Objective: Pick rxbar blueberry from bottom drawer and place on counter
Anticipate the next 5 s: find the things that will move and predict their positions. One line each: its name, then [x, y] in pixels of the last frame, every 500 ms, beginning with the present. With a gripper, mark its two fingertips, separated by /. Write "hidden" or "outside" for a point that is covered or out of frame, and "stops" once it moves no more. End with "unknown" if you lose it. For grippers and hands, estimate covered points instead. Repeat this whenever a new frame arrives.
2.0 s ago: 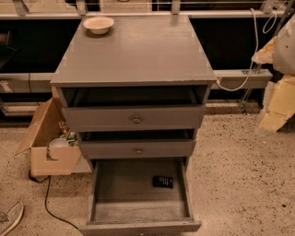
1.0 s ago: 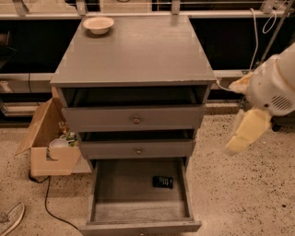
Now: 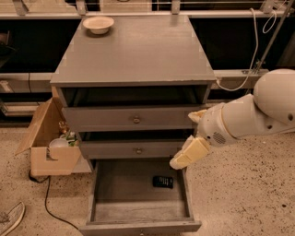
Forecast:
robot gripper: [189, 115]/[171, 166] [183, 130]/[168, 179] [179, 147]/[167, 192] [177, 161]/[168, 202] [176, 165]/[169, 204] [177, 167]/[171, 204] [177, 169]/[174, 204] [177, 169]/[173, 204] [177, 168]/[173, 202] [174, 168]/[171, 201] [170, 167]/[168, 199]

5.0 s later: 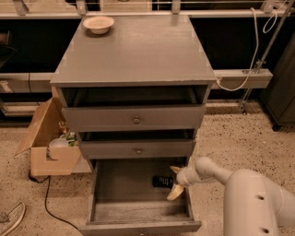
dark blue rxbar snack bar: [163, 182] [163, 182] [163, 182] [163, 182] [162, 183] [164, 183] [170, 174] [165, 198] stops
robot gripper: [170, 167]/[168, 199] [167, 168]/[165, 199] [166, 171]/[164, 201] [166, 172]/[163, 197] [163, 177]/[162, 188] [164, 177]/[164, 188] [170, 168]/[169, 179] [173, 173]/[174, 177] [173, 174]/[174, 178] [173, 176]/[174, 180] [171, 181]/[172, 185]

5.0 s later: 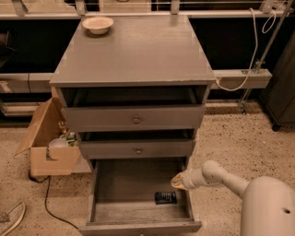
dark blue rxbar snack bar: [165, 198] [165, 198] [165, 198] [165, 198] [165, 198] [165, 198] [166, 192] [168, 190] [172, 186] [174, 182] [174, 181]
robot gripper: [171, 181]/[172, 185] [170, 177]/[171, 198] [170, 172]/[171, 206] [168, 176]/[169, 209] [166, 179]/[165, 212] [165, 180]/[164, 207] [164, 184]/[164, 197] [165, 184]/[165, 196] [168, 180]/[169, 192] [169, 176]/[170, 189] [170, 174]/[171, 188]

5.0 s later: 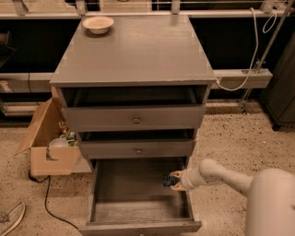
dark blue rxbar snack bar: [174, 181] [177, 172] [178, 168] [180, 159] [182, 149] [187, 133] [191, 121] [188, 96] [185, 71] [179, 49] [169, 35]
robot gripper: [170, 174]/[171, 188] [170, 165]/[172, 180] [171, 160]/[174, 176] [172, 150]/[176, 167] [173, 141]/[177, 159] [178, 123]/[183, 143] [182, 111]/[187, 131] [180, 85]/[183, 106] [177, 59]/[180, 81] [173, 37]/[174, 59] [164, 21]/[163, 41]

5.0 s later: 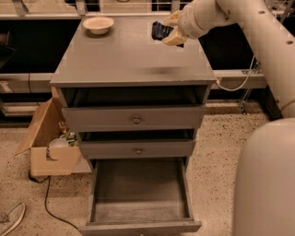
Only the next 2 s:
dark blue rxbar snack bar: [169, 35] [155, 36] [146, 50] [141, 62] [141, 62]
robot gripper: [164, 21]/[163, 41] [149, 25]/[150, 43] [144, 26]/[143, 51] [150, 24]/[148, 61] [174, 17]/[169, 63]

